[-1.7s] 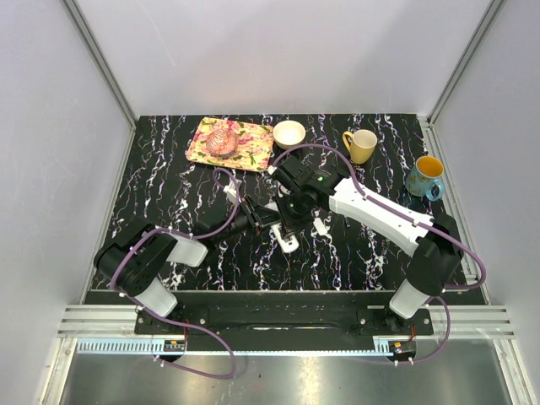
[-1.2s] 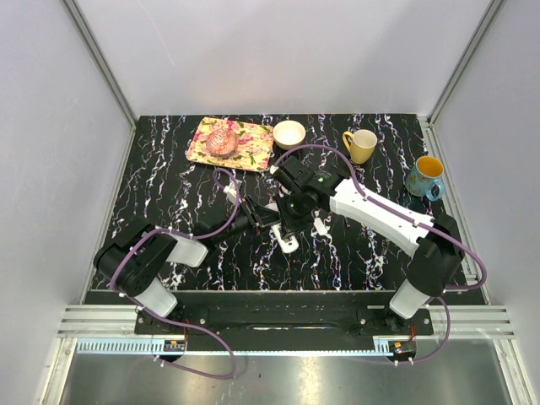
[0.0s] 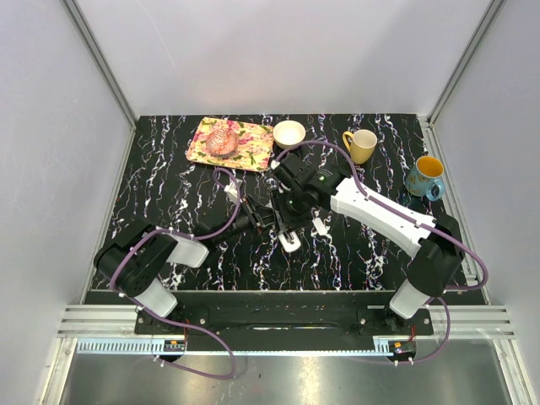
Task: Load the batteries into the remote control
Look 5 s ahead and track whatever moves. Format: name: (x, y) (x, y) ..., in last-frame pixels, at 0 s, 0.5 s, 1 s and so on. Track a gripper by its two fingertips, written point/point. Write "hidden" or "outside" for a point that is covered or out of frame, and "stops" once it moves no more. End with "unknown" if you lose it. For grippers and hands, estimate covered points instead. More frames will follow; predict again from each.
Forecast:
robot's right gripper: (277, 233)/(287, 231) (279, 218)/(294, 214) (291, 237)/(310, 227) (285, 239)/(300, 229) (288, 238)/(301, 229) (289, 238)/(301, 230) (286, 238)/(297, 230) (285, 239)/(297, 229) (295, 232)/(308, 224) (295, 237)/(308, 228) (294, 238)/(307, 229)

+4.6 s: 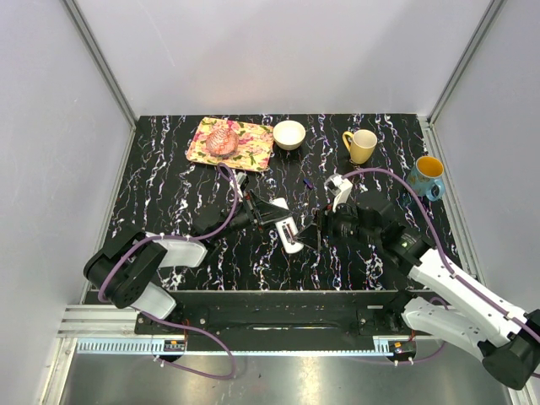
robot's right gripper: (295, 237)/(308, 229) (294, 239)/(306, 230) (291, 242)/(302, 233) (289, 242)/(300, 234) (288, 243)/(299, 235) (291, 243)/(303, 235) (292, 238)/(304, 230) (291, 244)/(302, 235) (286, 240)/(298, 233) (285, 239)/(296, 233) (291, 241)/(302, 232)

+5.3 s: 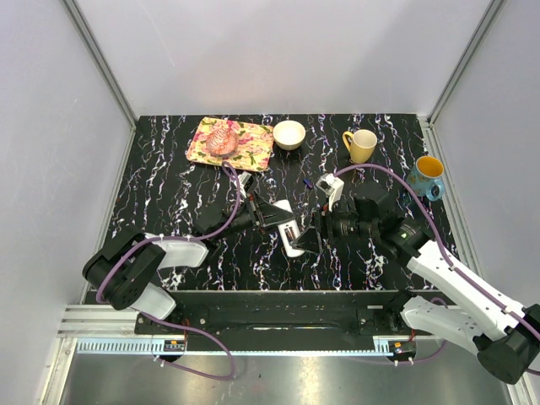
white remote control: (289, 229) (289, 228) (289, 228) (289, 228) (289, 229) (286, 227) (274, 230) (264, 234) (261, 237) stops
black battery: (290, 237) (289, 236) (289, 236) (290, 236) (290, 237) (288, 235) (276, 238) (267, 244) (263, 247) stops
robot's left gripper: (296, 218)/(295, 216) (295, 218)/(295, 216) (295, 218)/(295, 216) (295, 218)/(295, 216) (296, 219)/(295, 217) (293, 216)/(293, 214) (279, 223)/(279, 221) (270, 222)/(270, 223) (267, 227)/(267, 228) stops
robot's right gripper: (294, 245)/(304, 235) (293, 245)/(303, 235) (293, 244)/(303, 236) (291, 244)/(300, 238) (289, 243)/(298, 238) (290, 239)/(301, 232) (308, 210)/(324, 210) (298, 181)/(315, 179) (301, 176)/(313, 174) (301, 178)/(312, 176) (304, 180)/(309, 179)

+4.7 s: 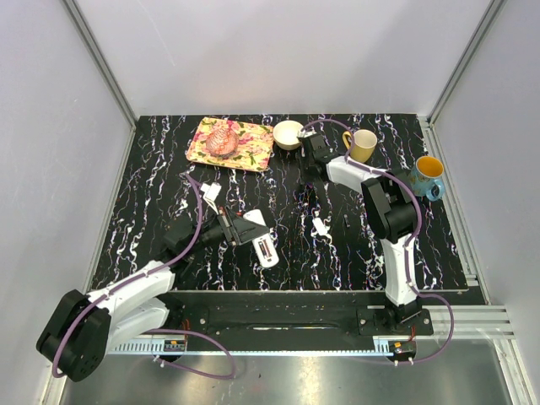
white remote control: (261, 238) (261, 238) (261, 238) (269, 228) (275, 220) (278, 216) stops
black battery: (263, 248) (263, 248) (263, 248) (272, 237) (279, 227) (282, 223) stops
purple battery: (309, 186) (307, 188) (307, 188) (307, 194) (298, 210) (291, 218) (287, 221) stops
robot's left gripper: (268, 227)/(269, 228) (268, 227)/(269, 228) (268, 227)/(269, 228) (274, 220)/(274, 219) (280, 209)/(280, 206) (281, 203)/(281, 201) (283, 206)/(283, 203) stops
robot's right gripper: (303, 179)/(310, 178) (307, 179)/(307, 179) (306, 179)/(306, 179) (309, 182)/(309, 182) (295, 200)/(295, 200) (289, 206)/(289, 206) (283, 206)/(283, 206) (284, 211)/(284, 211) (285, 213)/(285, 213) (285, 220)/(288, 218) (283, 223)/(290, 220)

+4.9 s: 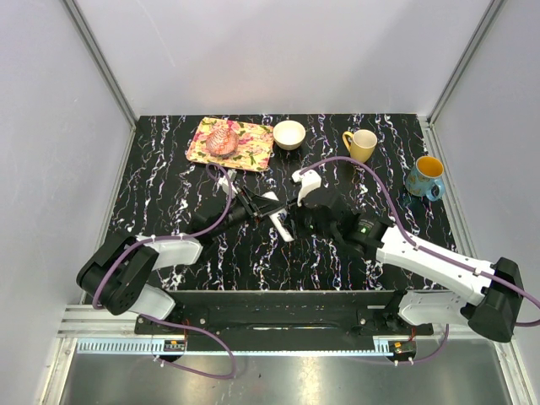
robot's right gripper: (283, 223)/(290, 220) (283, 225)/(300, 218) (282, 210)/(306, 207) (279, 216)/(299, 223) (279, 208)/(296, 218) (279, 207)/(295, 218) (280, 209)/(294, 220) (280, 211)/(293, 222) (281, 211)/(292, 222) (281, 211)/(292, 222) (286, 196)/(302, 203)

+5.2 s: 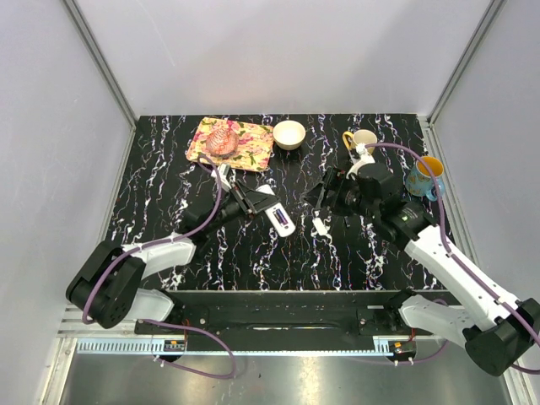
white remote control: (276, 211) (270, 221) (273, 221) (275, 219) (277, 218) (277, 219) (278, 219) (277, 219) (277, 219) (269, 223) (259, 229)
black battery: (278, 218) (272, 229) (275, 228) (277, 227) (279, 226) (279, 227) (280, 228) (279, 227) (279, 227) (271, 231) (262, 236)
purple battery: (282, 218) (276, 228) (278, 228) (281, 227) (282, 226) (282, 227) (283, 228) (282, 227) (282, 227) (275, 231) (266, 236)
robot's left gripper: (278, 200)/(279, 198) (274, 212)/(274, 210) (278, 209)/(278, 207) (281, 209)/(281, 207) (283, 208)/(283, 206) (283, 208)/(283, 206) (284, 209)/(284, 207) (283, 209)/(283, 207) (283, 208)/(283, 206) (275, 214)/(275, 212) (259, 224)/(260, 223)
robot's right gripper: (303, 197)/(324, 201) (295, 220)/(313, 225) (282, 215)/(294, 218) (278, 218)/(286, 220) (276, 223)/(280, 224) (276, 223)/(279, 224) (274, 223)/(280, 225) (276, 228)/(277, 228) (272, 224)/(283, 230) (320, 198)/(341, 206) (318, 227)/(338, 229)

